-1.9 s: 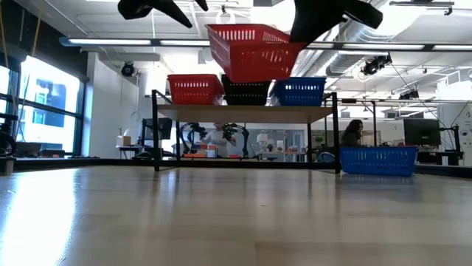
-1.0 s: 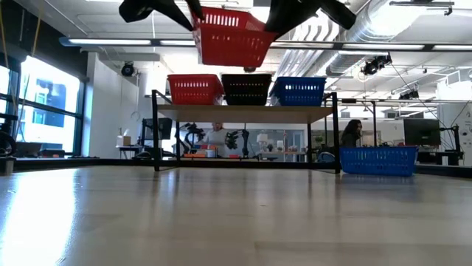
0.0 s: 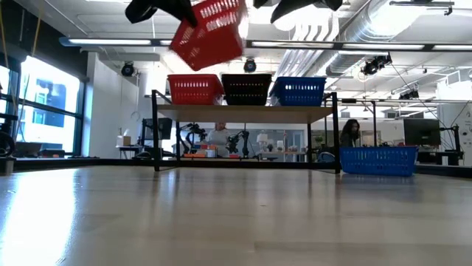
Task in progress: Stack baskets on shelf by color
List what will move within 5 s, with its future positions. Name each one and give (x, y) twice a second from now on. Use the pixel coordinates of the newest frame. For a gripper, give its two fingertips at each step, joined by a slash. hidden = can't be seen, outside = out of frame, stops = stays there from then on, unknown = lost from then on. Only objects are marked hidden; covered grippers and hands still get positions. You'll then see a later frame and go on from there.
red plastic basket: (209, 31) (207, 17) (195, 28) (194, 43) (196, 46) (195, 53) (194, 63) (195, 68) (195, 73) (195, 75) (195, 79)
robot's left gripper: (196, 27)/(196, 27) (194, 15)/(194, 15) (183, 27)/(183, 27) (177, 41)/(177, 41) (183, 51)/(183, 51) (181, 57)/(181, 57) (183, 59)/(183, 59) (185, 70)/(185, 70) stops
robot's right gripper: (256, 10)/(268, 22) (275, 18)/(284, 26) (277, 36)/(287, 43) (278, 48)/(287, 53) (280, 57)/(289, 60) (282, 62)/(291, 65) (284, 63)/(293, 66) (286, 64)/(294, 67) (287, 65)/(295, 67) stops

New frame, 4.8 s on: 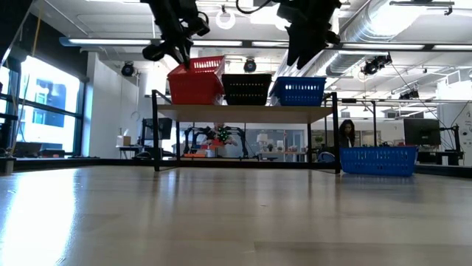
red plastic basket: (195, 76) (195, 83) (195, 86) (195, 86) (196, 87) (197, 87) (205, 88) (209, 87) (209, 87) (209, 87) (197, 87)
red plastic basket: (195, 89) (195, 89) (195, 89) (195, 89) (196, 89) (197, 89) (205, 90) (209, 90) (209, 90) (209, 90) (197, 90)
black plastic basket: (246, 89) (246, 89) (246, 89) (246, 89) (246, 89) (246, 89) (255, 89) (260, 89) stops
robot's left gripper: (187, 70)/(189, 69) (183, 72)/(189, 70) (181, 67)/(188, 64) (202, 59)/(207, 57) (204, 65)/(206, 63) (203, 77)/(205, 77) (204, 78)/(204, 78) (201, 79)/(201, 79) (203, 75)/(205, 74) (198, 85)/(199, 83) (185, 90)/(186, 88)

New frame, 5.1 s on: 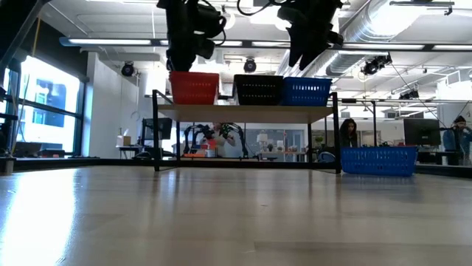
black plastic basket: (258, 89) (258, 89) (258, 89) (258, 89) (258, 89) (258, 89) (250, 89) (246, 89) stops
robot's left gripper: (183, 90)/(184, 89) (187, 89)/(187, 87) (208, 60)/(210, 58) (237, 43)/(239, 41) (247, 60)/(249, 58) (244, 79)/(246, 77) (238, 88)/(240, 87) (235, 89)/(237, 88) (239, 87)/(241, 85) (240, 86)/(242, 84) (244, 57)/(246, 55)
robot's right gripper: (291, 67)/(299, 69) (291, 67)/(299, 69) (298, 56)/(308, 60) (303, 56)/(314, 59) (304, 56)/(314, 59) (304, 56)/(314, 59) (304, 56)/(314, 60) (304, 56)/(314, 60) (304, 56)/(314, 60) (304, 56)/(314, 60) (315, 58)/(325, 61)

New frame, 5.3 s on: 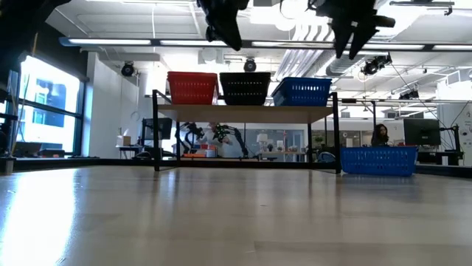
blue plastic basket: (378, 160) (378, 160) (378, 160) (378, 160) (378, 160) (378, 160) (378, 160) (378, 160) (375, 157) (364, 137) (353, 118)
robot's left gripper: (239, 49)/(240, 46) (231, 37)/(232, 33) (232, 28)/(233, 23) (229, 8)/(230, 2) (229, 8)/(230, 2) (229, 9)/(230, 3) (223, 18)/(225, 13) stops
robot's right gripper: (337, 58)/(348, 59) (357, 69)/(368, 68) (369, 84)/(380, 84) (365, 109)/(376, 108) (365, 127)/(375, 126) (363, 134)/(373, 134) (359, 139)/(369, 140) (377, 162)/(387, 161) (386, 153)/(387, 152) (374, 130)/(374, 130) (365, 113)/(365, 113)

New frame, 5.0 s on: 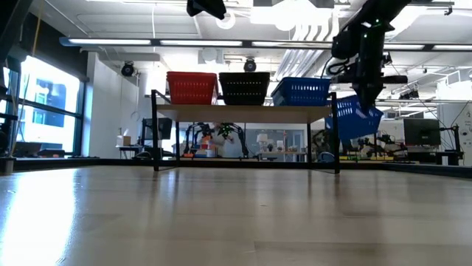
blue plastic basket: (353, 118) (344, 101) (336, 85) (329, 66) (322, 54) (314, 46) (305, 50) (301, 58) (301, 68) (303, 76) (304, 76)
robot's left gripper: (223, 18)/(224, 13) (223, 18)/(224, 13) (223, 18)/(224, 13) (223, 18)/(224, 13) (224, 16)/(225, 11) (227, 5)/outside outside outside (210, 18)/(212, 12) (213, 23)/(214, 17) (213, 23)/(214, 17)
robot's right gripper: (365, 113)/(365, 113) (356, 96)/(356, 96) (353, 90)/(353, 90) (343, 64)/(343, 64) (339, 36)/(339, 36) (324, 48)/(324, 48) (313, 49)/(313, 49) (309, 61)/(309, 61) (312, 71)/(312, 71) (316, 80)/(316, 80) (317, 80)/(317, 80)

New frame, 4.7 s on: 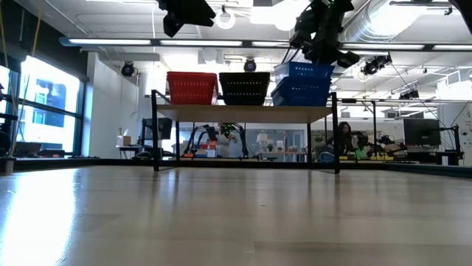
blue plastic basket: (303, 76) (304, 75) (304, 77) (302, 89) stops
robot's left gripper: (213, 23)/(214, 17) (213, 23)/(214, 17) (213, 23)/(214, 17) (213, 23)/(214, 17) (215, 21)/(216, 15) (212, 16)/(214, 9) (197, 0)/outside outside outside outside outside
robot's right gripper: (317, 80)/(317, 80) (317, 79)/(317, 79) (317, 80)/(317, 80) (313, 78)/(319, 81) (319, 68)/(325, 71) (296, 46)/(301, 51) (262, 40)/(266, 46) (256, 75)/(261, 79) (259, 82)/(265, 85) (268, 60)/(274, 64) (314, 65)/(321, 65)

